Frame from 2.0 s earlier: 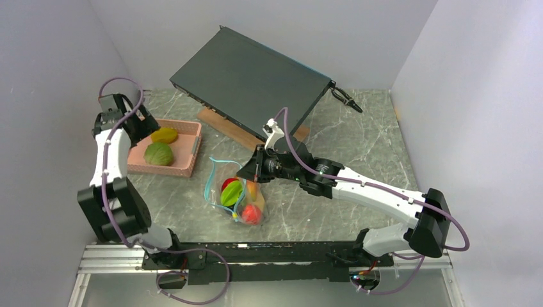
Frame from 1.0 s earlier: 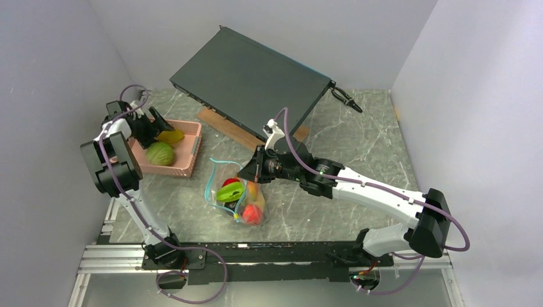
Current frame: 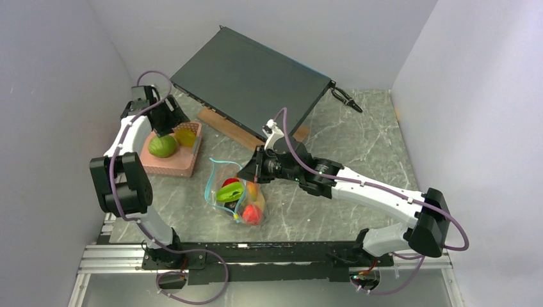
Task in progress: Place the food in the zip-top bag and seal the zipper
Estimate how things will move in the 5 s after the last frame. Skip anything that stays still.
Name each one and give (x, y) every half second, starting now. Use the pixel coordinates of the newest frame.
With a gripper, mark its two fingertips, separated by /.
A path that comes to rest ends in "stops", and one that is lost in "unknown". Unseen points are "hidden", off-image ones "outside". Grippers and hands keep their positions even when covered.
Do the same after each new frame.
pink plastic basket: (165, 148) (163, 147) (161, 145) (158, 140) (157, 139) (164, 145) (167, 148) (165, 148) (164, 148) stops
round green cabbage: (163, 145) (163, 146) (163, 146) (161, 144) (163, 145) (174, 155) (175, 155) (162, 155) (162, 157) stops
robot's left gripper: (173, 130)/(188, 120) (185, 145)/(197, 131) (186, 147)/(195, 132) (182, 149)/(191, 132) (180, 148)/(187, 135) (183, 171)/(191, 155) (186, 162)/(194, 144) (173, 149)/(182, 130) (176, 144)/(184, 128) (187, 153)/(194, 137) (181, 154)/(187, 139)

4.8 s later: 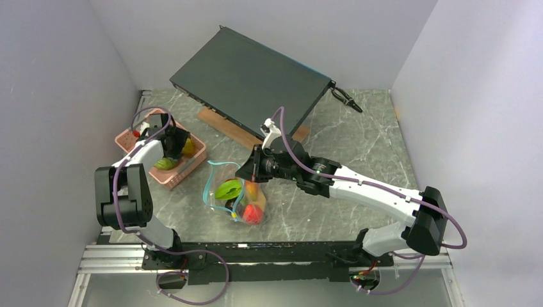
pink plastic basket: (161, 148) (159, 142) (158, 141) (158, 142) (159, 143) (161, 150) (166, 162) (164, 163) (161, 160) stops
round green cabbage: (166, 159) (165, 155) (164, 152) (162, 152) (159, 153) hidden (165, 172) (159, 164) (151, 153) (159, 143) (160, 144)
yellow star fruit: (187, 146) (183, 144) (180, 141) (178, 141) (177, 142) (180, 148) (184, 159) (182, 161) (178, 160) stops
robot's left gripper: (182, 153)/(188, 138) (182, 154)/(186, 144) (179, 152)/(181, 148) (178, 151)/(180, 147) (170, 151)/(175, 143) (176, 171)/(182, 162) (173, 173)/(182, 160) (167, 177)/(180, 158) (147, 148)/(161, 129) (152, 158)/(166, 141) (161, 167)/(175, 151)

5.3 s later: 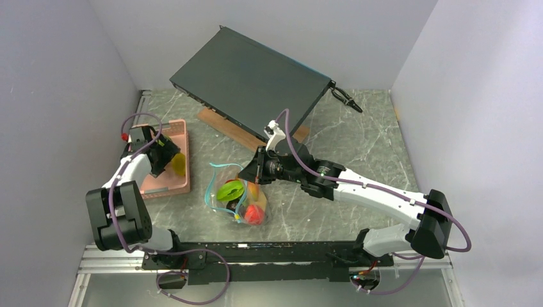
yellow star fruit: (177, 164) (177, 164) (171, 156) (172, 154) (198, 150) (217, 169) (226, 183) (241, 202) (242, 205) (236, 214) (234, 210)
clear zip-top bag with blue zipper, containing toy food: (237, 193) (237, 193) (237, 193) (237, 193) (236, 193) (236, 193) (236, 191) (237, 192) (237, 193) (231, 194) (223, 193)
robot's left gripper: (164, 168)/(178, 152) (172, 170)/(183, 156) (163, 160)/(168, 154) (166, 158)/(171, 152) (189, 154)/(194, 152) (207, 172)/(211, 170) (211, 182)/(219, 177) (203, 179)/(214, 176) (211, 192)/(216, 189) (213, 181)/(213, 181) (206, 179)/(206, 179)
robot's right gripper: (239, 174)/(239, 174) (239, 174)/(239, 174) (239, 174)/(239, 174) (239, 174)/(239, 174) (236, 175)/(237, 175) (237, 172)/(237, 172) (236, 168)/(237, 168) (238, 169)/(238, 169) (240, 173)/(240, 173) (225, 201)/(237, 187) (230, 232)/(245, 207)

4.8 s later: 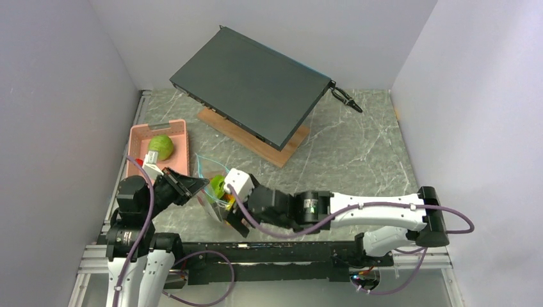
yellow star fruit: (232, 210) (235, 209) (235, 210) (234, 210) (237, 205) (244, 203) (247, 205) (248, 207) (249, 208) (250, 207) (260, 200)
clear zip-top bag with blue zipper, containing toy food: (223, 193) (222, 193) (221, 194) (220, 194) (221, 195) (225, 200) (228, 203) (229, 204) (228, 206) (228, 205) (243, 203)
robot's left gripper: (207, 179)/(207, 179) (206, 179)/(206, 179) (206, 180)/(206, 180) (206, 180)/(206, 180) (205, 180)/(205, 180) (201, 156)/(212, 163) (245, 170)/(251, 184) (263, 187)/(263, 199) (263, 198)/(263, 203) (263, 197)/(263, 198) (251, 193)/(251, 194)
robot's right gripper: (229, 220)/(243, 197) (244, 228)/(257, 209) (237, 216)/(246, 199) (234, 218)/(242, 202) (240, 208)/(241, 206) (252, 199)/(252, 198) (254, 204)/(254, 204) (255, 203)/(255, 203) (256, 204)/(256, 204) (256, 203)/(256, 203) (266, 192)/(266, 192)

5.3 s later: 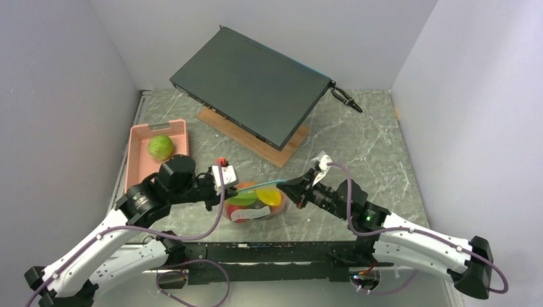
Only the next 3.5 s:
yellow star fruit: (268, 196) (285, 192) (285, 190) (287, 190) (272, 205) (304, 198) (313, 195) (313, 195)
clear zip-top bag with blue zipper, containing toy food: (255, 202) (268, 198) (268, 196) (272, 199) (256, 217) (283, 196) (291, 191) (291, 191)
robot's left gripper: (237, 191)/(237, 192) (222, 187)/(223, 188) (224, 182)/(225, 184) (209, 165)/(223, 186) (195, 157)/(214, 177) (193, 158)/(213, 178) (168, 153)/(195, 171) (120, 150)/(151, 161)
robot's right gripper: (278, 183)/(278, 183) (300, 174)/(300, 174) (302, 174)/(302, 173) (281, 183)/(281, 183) (283, 172)/(283, 172) (319, 178)/(319, 178) (325, 159)/(349, 165) (357, 137)/(386, 139)

